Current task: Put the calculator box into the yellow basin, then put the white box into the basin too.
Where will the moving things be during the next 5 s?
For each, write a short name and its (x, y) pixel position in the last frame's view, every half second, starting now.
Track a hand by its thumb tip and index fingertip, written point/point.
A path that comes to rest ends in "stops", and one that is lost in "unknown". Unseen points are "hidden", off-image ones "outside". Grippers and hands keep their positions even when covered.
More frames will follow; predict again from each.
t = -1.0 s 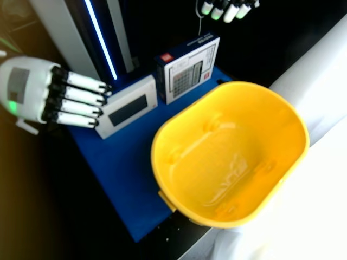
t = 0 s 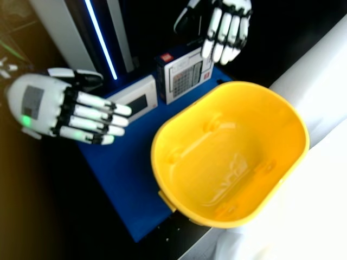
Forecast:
calculator box: (188, 68) (188, 68) (191, 69) (194, 67) (202, 47) (212, 14) (236, 3) (247, 20) (240, 68) (243, 115) (246, 161)
white box with dark rectangle: (125, 107) (125, 107) (126, 107) (129, 104) (131, 103) (132, 103) (132, 104) (132, 106) (134, 106) stops
left robot hand: (102, 79)/(131, 111) (107, 83)/(134, 122) (112, 95)/(138, 125) (112, 100)/(135, 119) (112, 102)/(134, 116) (112, 102)/(133, 116) (112, 104)/(134, 118) (113, 105)/(135, 119) stops
right robot hand: (176, 31)/(205, 57) (179, 41)/(205, 75) (185, 46)/(207, 82) (195, 41)/(206, 71) outside outside outside outside (246, 35)/(279, 55) (237, 60)/(291, 92) (228, 86)/(304, 129)

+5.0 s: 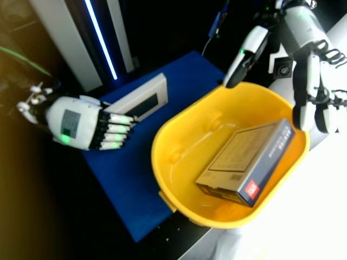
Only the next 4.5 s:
white box with dark rectangle: (136, 106) (134, 82) (132, 59) (153, 53) (189, 59) (217, 76) (212, 143) (211, 157) stops
left robot hand: (115, 106)/(138, 119) (109, 83)/(135, 95) (103, 61)/(132, 70) (122, 55)/(153, 65) (158, 60)/(190, 71) (190, 65)/(235, 76) (203, 64)/(311, 72) (168, 45)/(261, 51) (120, 22)/(179, 25) (81, 3)/(114, 4)

